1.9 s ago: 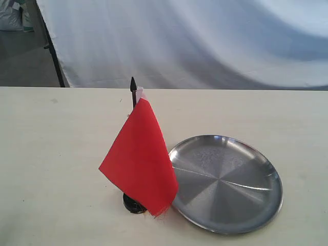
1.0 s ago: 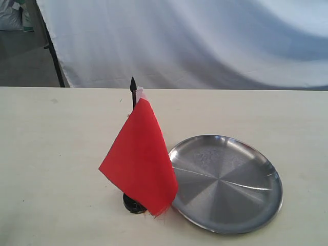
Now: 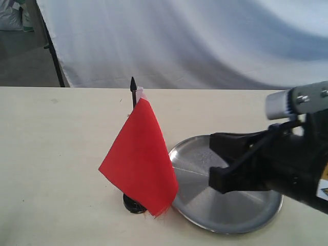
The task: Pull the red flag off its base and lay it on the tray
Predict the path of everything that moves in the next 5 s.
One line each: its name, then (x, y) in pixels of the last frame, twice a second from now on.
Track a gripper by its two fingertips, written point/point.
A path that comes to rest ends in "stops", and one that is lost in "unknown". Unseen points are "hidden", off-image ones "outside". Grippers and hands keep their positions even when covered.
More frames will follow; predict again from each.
red flag on black pole: (140, 156) (140, 156) (139, 155) (131, 151) (129, 147) (140, 138) (145, 117) (163, 101) (217, 139) (212, 153) (206, 166)
robot's right gripper: (212, 139)/(212, 139) (191, 176)/(201, 172) (171, 190)/(198, 176) (151, 174)/(177, 162) (131, 176)/(157, 163) (137, 163)/(140, 161) (135, 160)/(138, 159) (164, 123)/(166, 123) (217, 167)/(219, 167) (222, 176)/(225, 175) (212, 195)/(232, 187)

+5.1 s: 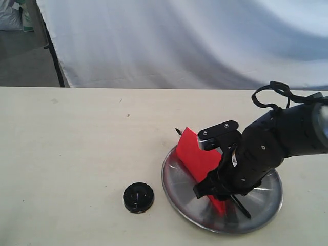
robot's right gripper: (213, 195)/(232, 187) (215, 149)/(237, 141) (228, 146)/(228, 146) (242, 166)/(242, 166) (280, 154)/(280, 154) (311, 140)/(311, 140) outside outside outside outside outside

